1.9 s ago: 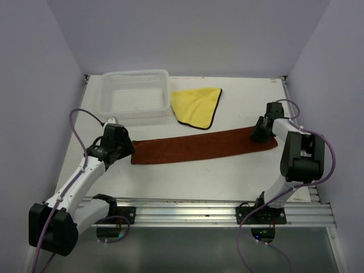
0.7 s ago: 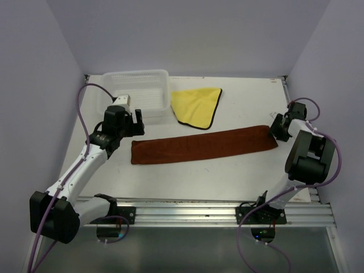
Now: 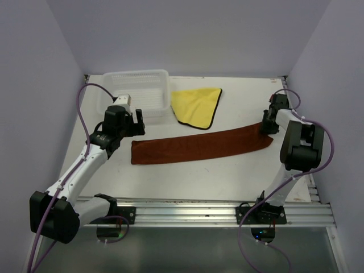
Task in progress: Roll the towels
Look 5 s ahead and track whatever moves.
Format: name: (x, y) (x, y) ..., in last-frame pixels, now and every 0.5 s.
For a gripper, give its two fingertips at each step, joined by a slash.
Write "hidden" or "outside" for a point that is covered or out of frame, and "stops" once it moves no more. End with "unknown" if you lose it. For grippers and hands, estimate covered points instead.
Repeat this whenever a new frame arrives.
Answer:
brown towel: (201, 146) (205, 146) (204, 145) (193, 145) (181, 147) (172, 148) (170, 149) stops
robot's left gripper: (125, 126)/(144, 126) (125, 126)/(144, 126) (126, 126)/(144, 126) (124, 124)/(143, 123) (123, 124)/(142, 124) (123, 124)/(142, 123) (122, 124)/(142, 123) (122, 124)/(141, 123) (120, 123)/(139, 122) (116, 122)/(136, 121) (112, 122)/(133, 120)
robot's right gripper: (263, 133)/(267, 134) (271, 138)/(271, 138) (269, 120)/(269, 121) (219, 118)/(219, 118) (173, 127)/(173, 127) (152, 132)/(152, 132) (146, 139)/(146, 139) (134, 140)/(140, 140) (159, 125)/(162, 125) (153, 151)/(154, 151) (137, 154)/(138, 154)

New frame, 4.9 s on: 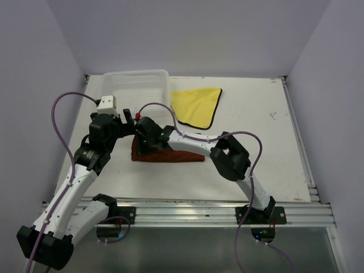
robot's left gripper: (113, 122)/(133, 120) (112, 122)/(133, 120) (148, 115)/(166, 119) (184, 113)/(195, 121) (193, 117)/(203, 124) (203, 135)/(205, 138) (206, 140)/(208, 144) (205, 143)/(206, 145) (203, 142)/(203, 142) (202, 139)/(202, 139) (202, 129)/(204, 133)
robot's right gripper: (138, 153)/(139, 153) (156, 144)/(158, 144) (196, 143)/(202, 144) (203, 154)/(209, 157) (202, 158)/(202, 158) stops

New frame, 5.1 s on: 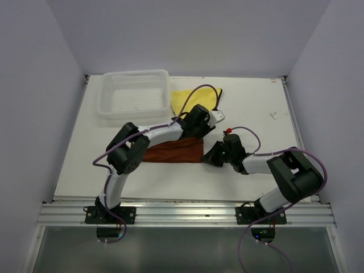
robot's left gripper: (202, 129)/(205, 134) (201, 135)/(203, 139) (202, 140)/(204, 145) (202, 143)/(202, 143) (204, 140)/(204, 140) (205, 137)/(205, 137) (205, 136)/(205, 136) (204, 133)/(205, 134) (206, 128)/(206, 128) (200, 124)/(203, 127) (197, 116)/(208, 126)
robot's right gripper: (201, 160)/(201, 160) (200, 160)/(200, 160) (200, 160)/(200, 160) (200, 160)/(200, 160) (201, 159)/(201, 159) (203, 157)/(203, 157) (203, 157)/(203, 157) (203, 158)/(203, 158) (203, 160)/(203, 160) (203, 160)/(203, 160) (203, 162)/(208, 165)

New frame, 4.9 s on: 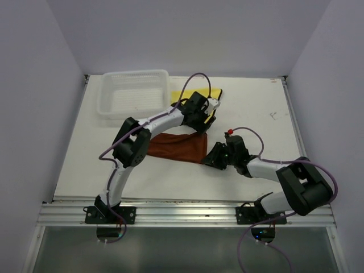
brown towel: (173, 146) (173, 146) (173, 145) (173, 145) (180, 143) (180, 144) (181, 146) (180, 146) (180, 147) (179, 149) (178, 150)
robot's left gripper: (196, 122)/(206, 132) (194, 105)/(208, 117) (192, 134)/(202, 146) (184, 126)/(197, 138) (178, 133)/(190, 145) (195, 150)/(207, 169) (201, 152)/(213, 170) (204, 150)/(216, 164) (206, 150)/(206, 150) (202, 147)/(202, 147) (201, 146)/(201, 146)
robot's right gripper: (202, 161)/(206, 163) (208, 160)/(213, 163) (203, 150)/(208, 154) (203, 150)/(203, 150) (208, 138)/(208, 138) (210, 140)/(210, 140) (209, 143)/(209, 143) (209, 143)/(209, 143) (210, 143)/(210, 143) (207, 143)/(209, 145) (208, 144)/(216, 149)

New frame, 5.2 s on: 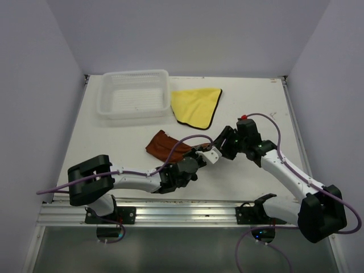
brown towel: (178, 150) (178, 148) (179, 148) (180, 148) (182, 147) (182, 147) (182, 147) (184, 149) (185, 150) (185, 149) (189, 143)
robot's left gripper: (201, 145)/(201, 145) (200, 143)/(200, 143) (198, 142)/(198, 142) (195, 133)/(195, 133) (196, 134)/(196, 134) (195, 133)/(195, 133) (196, 132)/(196, 132) (202, 137)/(202, 138) (207, 142)/(207, 142) (207, 143)/(207, 143) (202, 138)/(202, 138)
robot's right gripper: (209, 146)/(217, 152) (212, 146)/(219, 153) (217, 147)/(217, 147) (219, 142)/(219, 142) (223, 140)/(224, 141) (228, 139)/(232, 141) (219, 136)/(229, 145) (214, 134)/(221, 150) (208, 137)/(214, 155) (210, 141)/(213, 150) (210, 130)/(210, 130)

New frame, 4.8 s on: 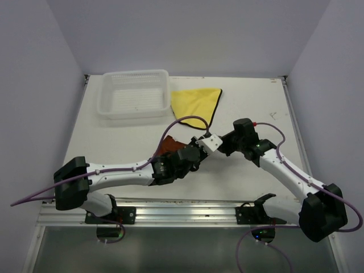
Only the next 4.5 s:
brown towel: (185, 148) (196, 132) (191, 140) (178, 138) (147, 138) (134, 137) (130, 145) (146, 156) (156, 144) (149, 138)
robot's left gripper: (205, 142)/(205, 142) (194, 125)/(194, 125) (184, 121)/(184, 121) (167, 126)/(167, 126) (141, 128)/(141, 128) (127, 128)/(127, 128) (120, 127)/(120, 127) (151, 133)/(151, 134) (158, 129)/(158, 129) (129, 127)/(129, 127)
robot's right gripper: (212, 142)/(212, 143) (204, 105)/(204, 106) (199, 111)/(200, 112) (175, 110)/(175, 111) (136, 111)/(137, 111) (124, 110)/(125, 110) (117, 112)/(118, 112) (152, 123)/(152, 124) (161, 116)/(162, 117) (129, 112)/(129, 112)

